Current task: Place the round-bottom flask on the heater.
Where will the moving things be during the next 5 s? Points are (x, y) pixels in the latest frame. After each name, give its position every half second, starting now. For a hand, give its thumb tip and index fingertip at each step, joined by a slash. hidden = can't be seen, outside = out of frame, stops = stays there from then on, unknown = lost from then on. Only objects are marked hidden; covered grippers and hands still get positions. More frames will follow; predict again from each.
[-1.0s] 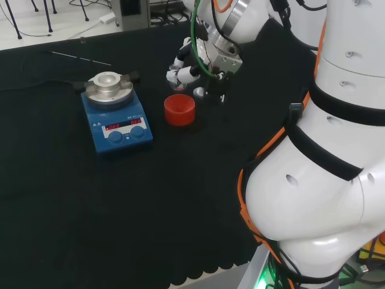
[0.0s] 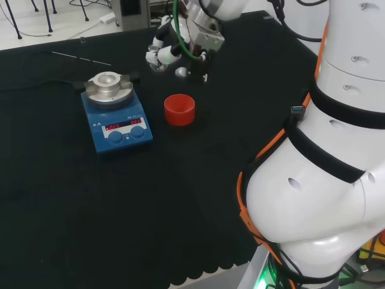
small clear round-bottom flask: (157, 61) (134, 56) (116, 55) (107, 58) (105, 64) (106, 69) (106, 73) (106, 75) stops
five-fingered robot hand: (150, 57)/(153, 49) (126, 52)/(129, 44) (108, 51)/(111, 43) (99, 54)/(102, 46) (97, 60)/(100, 52) (99, 63)/(101, 55) (101, 67)/(103, 58) (101, 69)/(103, 61) (101, 70)/(103, 62) (103, 68)/(104, 62) (103, 66)/(105, 54)

